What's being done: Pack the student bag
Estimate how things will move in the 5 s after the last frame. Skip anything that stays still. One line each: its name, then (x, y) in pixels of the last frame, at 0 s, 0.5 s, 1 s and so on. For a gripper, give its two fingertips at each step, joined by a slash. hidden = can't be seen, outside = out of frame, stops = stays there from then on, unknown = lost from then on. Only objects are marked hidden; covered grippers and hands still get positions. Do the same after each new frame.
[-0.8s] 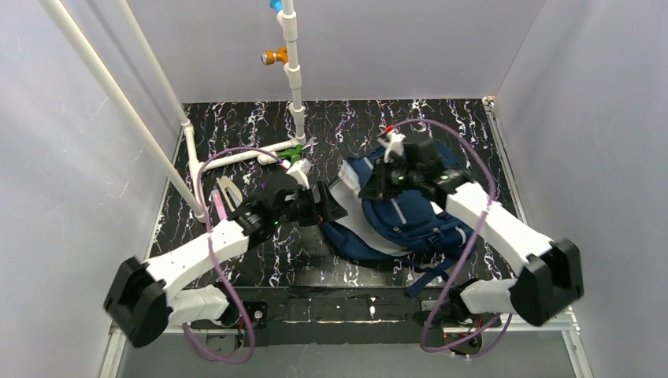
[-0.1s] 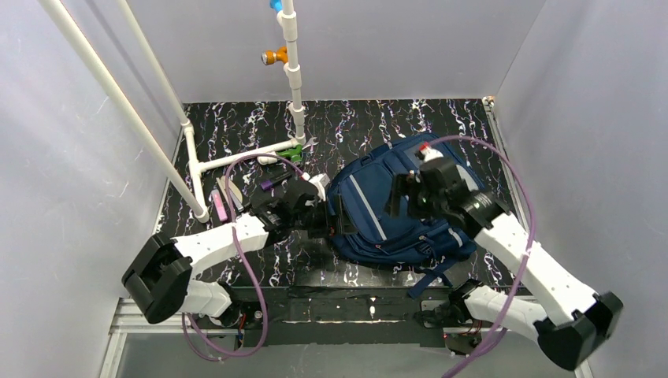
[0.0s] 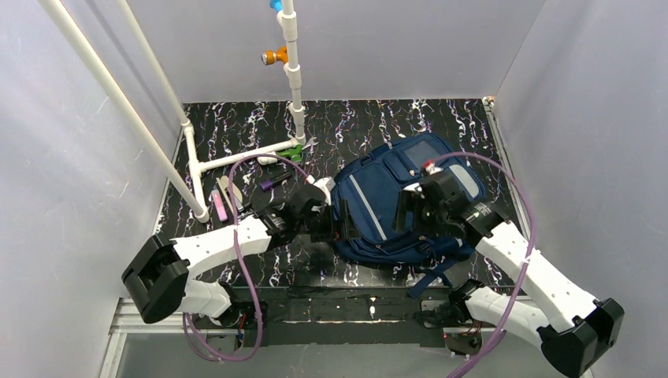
navy blue backpack: (404, 199) (405, 193) (405, 185) (407, 178) stops
left gripper: (350, 236)/(345, 204) (372, 244)/(372, 224) (380, 247)/(384, 232) (379, 238)/(385, 225) (367, 217)/(373, 208) (368, 221)/(374, 211) (369, 213)/(375, 202) (369, 200)/(376, 189) stops
right gripper: (398, 229)/(402, 195) (411, 243)/(411, 225) (413, 239)/(415, 224) (410, 233)/(416, 214) (426, 236)/(424, 216) (428, 232)/(424, 213) (422, 228)/(419, 210) (415, 223)/(412, 208) (415, 220)/(412, 207) (419, 219)/(417, 206) (423, 219)/(419, 208)

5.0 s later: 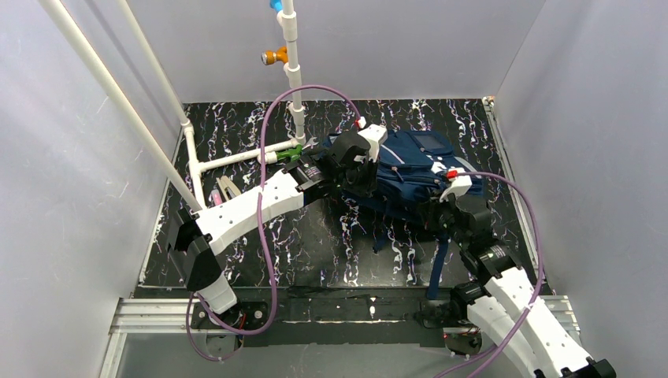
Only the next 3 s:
left gripper: (369, 194)/(376, 184) (363, 207)/(369, 196) (364, 236)/(372, 224) (379, 248)/(387, 235) (394, 253)/(398, 240) (393, 262)/(398, 248) (382, 251)/(389, 239)
right gripper: (423, 219)/(420, 208) (400, 216)/(396, 209) (388, 221)/(385, 215) (391, 226)/(390, 218) (403, 228)/(403, 219) (411, 227)/(410, 208) (408, 233)/(407, 213)

